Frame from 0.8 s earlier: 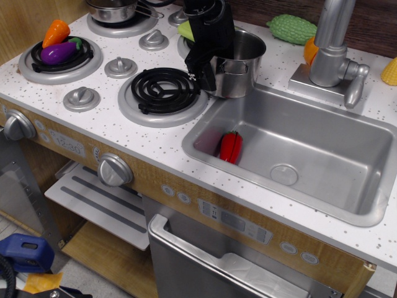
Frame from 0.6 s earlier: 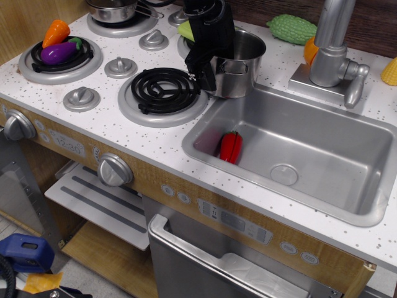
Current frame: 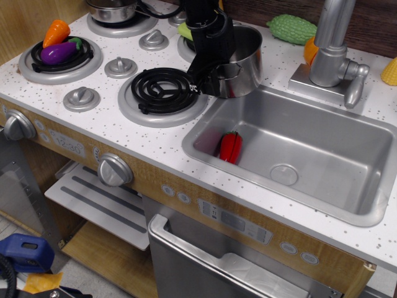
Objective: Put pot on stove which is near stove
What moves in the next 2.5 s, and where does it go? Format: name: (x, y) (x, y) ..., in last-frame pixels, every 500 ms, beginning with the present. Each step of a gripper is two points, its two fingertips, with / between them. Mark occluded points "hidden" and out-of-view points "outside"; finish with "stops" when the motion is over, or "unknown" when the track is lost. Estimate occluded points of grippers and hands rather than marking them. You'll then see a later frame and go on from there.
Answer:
silver steel pot: (231, 60) (235, 64) (222, 51) (201, 40) (170, 57) (165, 68)
black robot gripper: (217, 95)/(221, 86) (219, 98)/(224, 89) (205, 83)/(210, 75) (182, 72)/(187, 64) (148, 91)/(154, 82) (145, 107)/(151, 98)

